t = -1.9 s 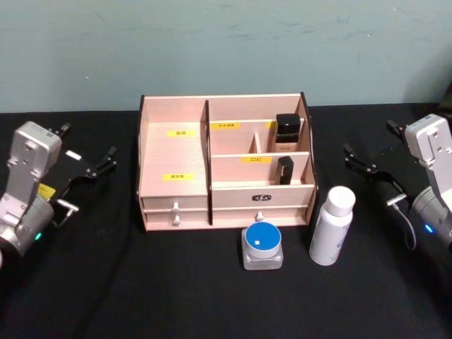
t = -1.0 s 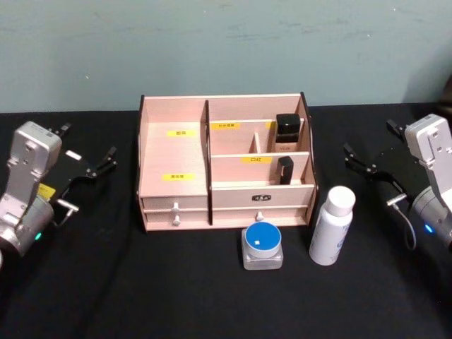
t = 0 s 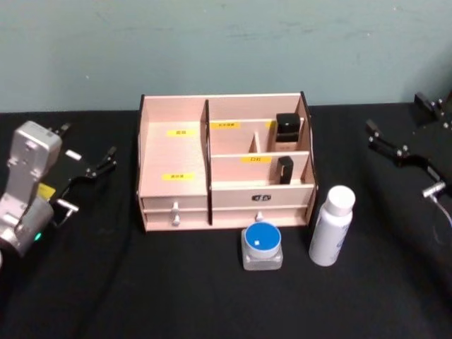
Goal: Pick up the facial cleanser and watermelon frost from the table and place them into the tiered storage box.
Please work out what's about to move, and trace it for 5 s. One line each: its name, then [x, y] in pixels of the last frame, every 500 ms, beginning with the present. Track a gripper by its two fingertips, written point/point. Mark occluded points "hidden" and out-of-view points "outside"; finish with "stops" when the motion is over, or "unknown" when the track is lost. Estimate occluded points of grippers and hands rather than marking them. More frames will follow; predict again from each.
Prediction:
white bottle: [332, 227] [332, 227] [332, 227] [332, 227] [332, 227] [332, 227] [332, 227] [332, 227] [332, 227] [328, 222] [310, 196]
robot's right gripper: [371, 126]/[417, 100] [359, 160]/[405, 128] [349, 212]/[391, 178] [345, 232]/[384, 201] [337, 245]/[374, 216] [324, 240]/[359, 213] [312, 232]/[346, 205] [306, 227]/[340, 199] [310, 223]/[336, 202] [314, 220]/[334, 204] [306, 209]/[327, 191]

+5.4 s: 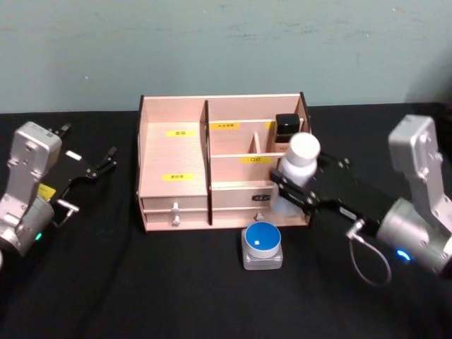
white bottle: [295, 175] [268, 139] [249, 113] [243, 108] [241, 119] [239, 131] stops
robot's right gripper: [274, 171]/[294, 150] [243, 128]/[264, 109] [227, 105]/[248, 87] [225, 103]/[245, 87] [223, 115]/[243, 99] [223, 129]/[241, 113] [221, 133]/[240, 117] [217, 134]/[247, 109] [224, 121]/[258, 92] [247, 171]/[283, 139] [261, 219]/[296, 190]

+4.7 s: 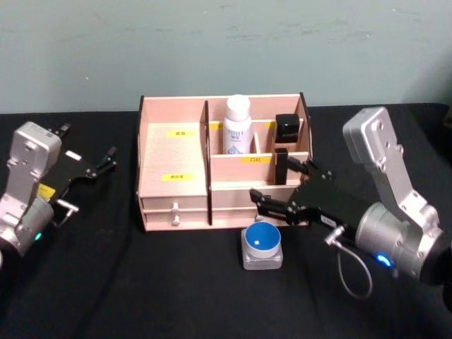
clear jar with blue lid: [262, 246] [262, 246] [262, 246] [262, 246] [262, 246] [262, 246] [262, 246] [261, 246] [260, 245] [258, 241] [239, 212]
robot's right gripper: [256, 196]/[292, 166] [259, 234]/[293, 204] [258, 249]/[292, 221] [253, 254]/[286, 225] [250, 254]/[283, 225] [246, 253]/[279, 225] [247, 253]/[280, 225] [251, 248]/[275, 228] [251, 248]/[275, 228] [249, 244]/[273, 224] [229, 214]/[253, 190]

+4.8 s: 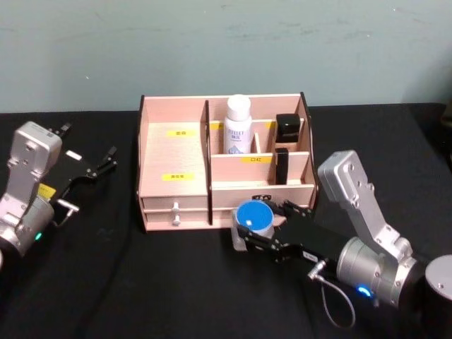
clear jar with blue lid: [253, 225] [218, 193] [194, 178] [188, 162] [181, 155] stops
robot's right gripper: [243, 228]/[266, 206] [208, 196]/[232, 170] [184, 181]/[208, 156] [177, 164]/[201, 141] [170, 156]/[194, 135] [170, 154]/[193, 134] [168, 156]/[196, 132] [171, 138]/[205, 104] [242, 107]/[288, 75] [335, 102]/[386, 82] [351, 132]/[401, 117]

